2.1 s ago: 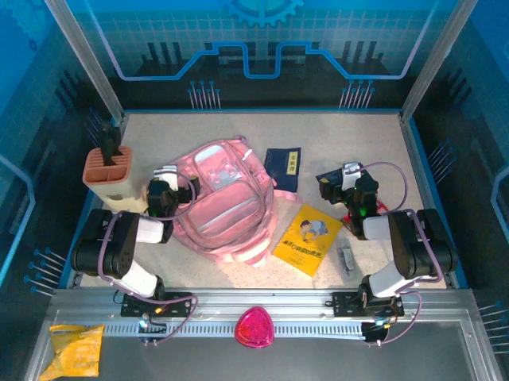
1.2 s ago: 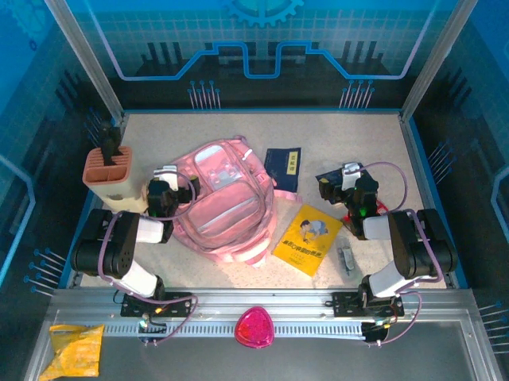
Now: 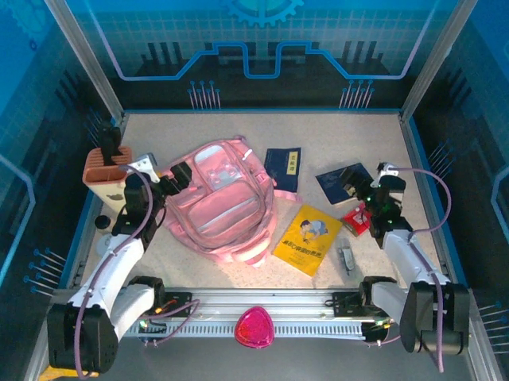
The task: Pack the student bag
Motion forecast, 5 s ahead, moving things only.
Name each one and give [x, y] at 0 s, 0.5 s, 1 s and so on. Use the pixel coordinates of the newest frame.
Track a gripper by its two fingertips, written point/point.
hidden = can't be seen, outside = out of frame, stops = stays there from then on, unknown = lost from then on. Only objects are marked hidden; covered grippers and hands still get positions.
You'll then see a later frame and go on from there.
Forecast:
pink backpack: [216, 199] [216, 199] [217, 199] [222, 197] [237, 189] [240, 190] [240, 189] [240, 186] [234, 175] [228, 167] [228, 167]
dark blue notebook with yellow label: [282, 170] [282, 170] [282, 170] [284, 169] [293, 169] [305, 174] [307, 175] [307, 175] [304, 177] stops
small red box: [359, 220] [359, 220] [359, 220] [359, 220] [360, 218] [369, 211] [367, 212] [359, 219] stops
robot's left gripper: [160, 173]/[184, 164] [177, 217]/[198, 202] [184, 248]/[205, 230] [202, 237]/[213, 226] [209, 211]/[219, 203] [193, 200]/[209, 189] [216, 220]/[231, 213] [260, 239]/[274, 234] [226, 218]/[241, 212] [216, 217]/[233, 212] [241, 225]/[258, 222]
robot's right gripper: [348, 171]/[371, 182] [293, 195]/[316, 200] [265, 200]/[284, 203] [268, 201]/[269, 201] [277, 205]/[277, 205] [257, 215]/[269, 216] [264, 209]/[278, 209] [283, 193]/[298, 196] [284, 188]/[300, 192] [275, 179]/[289, 185] [269, 177]/[278, 183]

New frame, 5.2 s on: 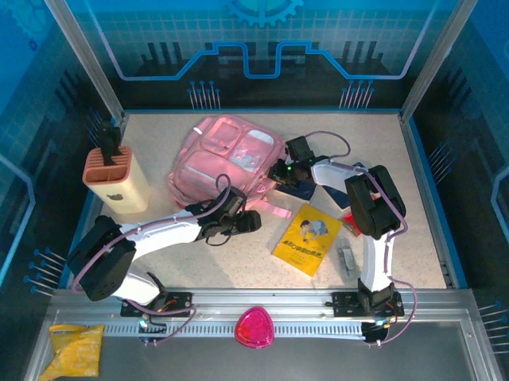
pink backpack: [227, 167] [232, 163] [236, 160] stops
robot's left gripper: [241, 225]/[257, 222] [225, 214]/[237, 210] [210, 198]/[226, 194] [241, 211]/[255, 211] [249, 200]/[261, 200] [242, 193]/[253, 191] [242, 191]/[244, 191] [233, 195]/[233, 195] [226, 207]/[226, 207] [240, 209]/[241, 209] [241, 209]/[241, 209]
robot's right gripper: [270, 177]/[274, 179] [271, 175]/[271, 175] [267, 180]/[267, 180] [266, 180]/[266, 181] [265, 178]/[265, 179] [263, 177]/[264, 177] [264, 175]/[264, 176] [263, 176]/[264, 176] [271, 170]/[271, 170] [270, 163]/[278, 170] [255, 186]/[267, 196]

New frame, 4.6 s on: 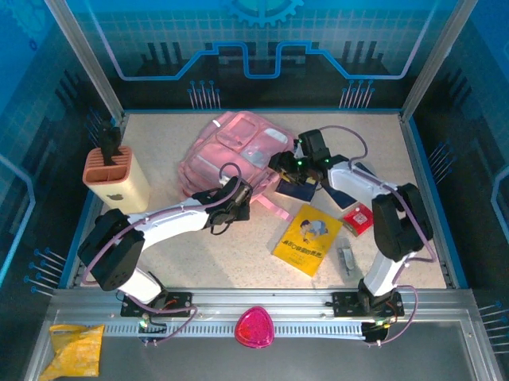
pink backpack: [236, 160] [237, 160] [237, 160] [241, 163] [234, 166] [234, 167] [232, 167] [229, 164] stops
robot's left gripper: [240, 209]/[241, 209] [241, 209]/[241, 209] [240, 209]/[240, 209] [216, 211]/[216, 211] [251, 211]/[252, 211] [253, 209]/[254, 209] [250, 210]/[250, 210] [219, 211]/[219, 211] [229, 209]/[230, 209] [246, 211]/[247, 211] [243, 213]/[243, 213]
robot's right gripper: [270, 167]/[280, 174] [253, 187]/[264, 197] [258, 192]/[258, 193] [270, 181]/[271, 181] [271, 159]/[282, 165] [260, 189]/[272, 197] [263, 194]/[263, 194] [271, 178]/[271, 178] [267, 171]/[281, 178] [263, 188]/[279, 196] [272, 191]/[272, 192]

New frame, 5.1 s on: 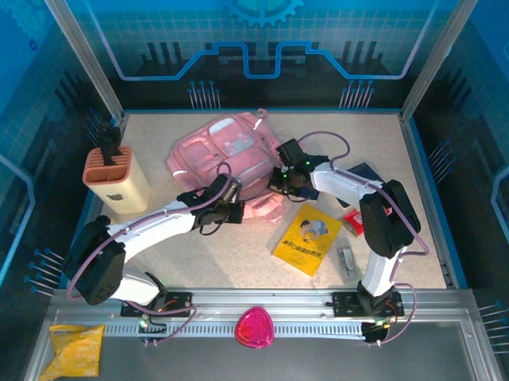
yellow book: [308, 240] [308, 240] [308, 240] [308, 240] [308, 240] [308, 240] [308, 240] [298, 236] stops
small red box: [358, 221] [358, 221] [360, 219] [362, 217] [365, 215] [368, 212] [371, 210] stops
robot's left gripper: [238, 212]/[239, 212] [203, 207]/[203, 207] [194, 196]/[194, 196] [185, 188]/[193, 186] [200, 193]/[213, 190] [259, 226]/[272, 227] [275, 231]/[289, 232] [276, 235]/[290, 235] [276, 234]/[289, 234] [270, 235]/[282, 234] [271, 235]/[280, 234]
robot's right gripper: [273, 189]/[273, 189] [276, 184]/[276, 184] [272, 182]/[273, 182] [256, 201]/[259, 202] [267, 205]/[284, 208] [315, 233]/[333, 238] [313, 237]/[331, 243] [305, 224]/[321, 229] [314, 237]/[327, 241] [307, 241]/[319, 245] [304, 238]/[316, 242]

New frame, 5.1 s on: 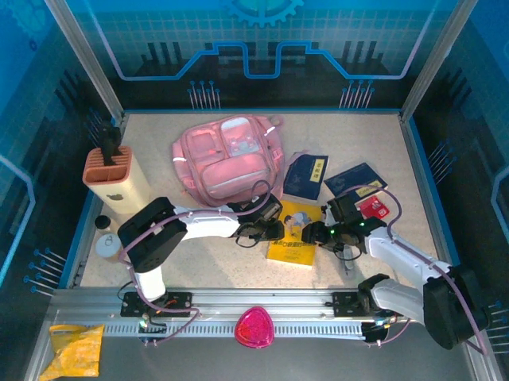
yellow book: [295, 233] [294, 232] [293, 231] [299, 227] [296, 212] [287, 199] [286, 200] [285, 202] [284, 193] [290, 169] [290, 167]
small red box: [371, 210] [371, 210] [371, 210] [371, 210] [369, 212] [363, 217] stops
robot's left gripper: [271, 235]/[280, 234] [271, 235]/[280, 234] [271, 235]/[280, 234] [265, 229]/[279, 227] [257, 210]/[272, 200] [270, 202]/[277, 192] [265, 200]/[269, 197] [265, 201]/[266, 200] [269, 187]/[270, 186] [272, 163]/[272, 162] [269, 164]/[270, 163]
robot's right gripper: [303, 238]/[316, 242] [302, 235]/[310, 238] [306, 236]/[308, 237] [310, 233]/[311, 233] [306, 213]/[307, 213] [299, 200]/[299, 200] [300, 204]/[300, 205] [300, 207]/[300, 207] [298, 204]/[310, 216] [294, 193]/[301, 208] [299, 181]/[299, 197]

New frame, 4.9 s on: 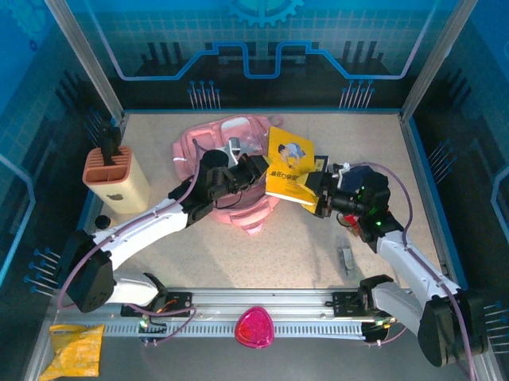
yellow book: [290, 167] [288, 169] [289, 175] [316, 191] [323, 198] [323, 197] [323, 196] [319, 195] [306, 195] [264, 187] [246, 175]
robot's left gripper: [270, 163]/[270, 162] [265, 169]/[266, 168] [261, 181]/[265, 178] [251, 194]/[264, 197] [257, 191]/[269, 199] [261, 185]/[267, 188] [261, 186]/[267, 189] [261, 193]/[261, 193] [259, 168]/[259, 168] [254, 149]/[254, 149] [252, 142]/[252, 142]
robot's right gripper: [298, 181]/[299, 197] [300, 188]/[301, 196] [301, 196]/[302, 197] [322, 207]/[323, 209] [327, 213]/[329, 215] [327, 212]/[329, 214] [327, 212]/[329, 214] [327, 211]/[328, 213] [318, 209]/[320, 210] [274, 204]/[276, 205] [243, 184]/[245, 185]

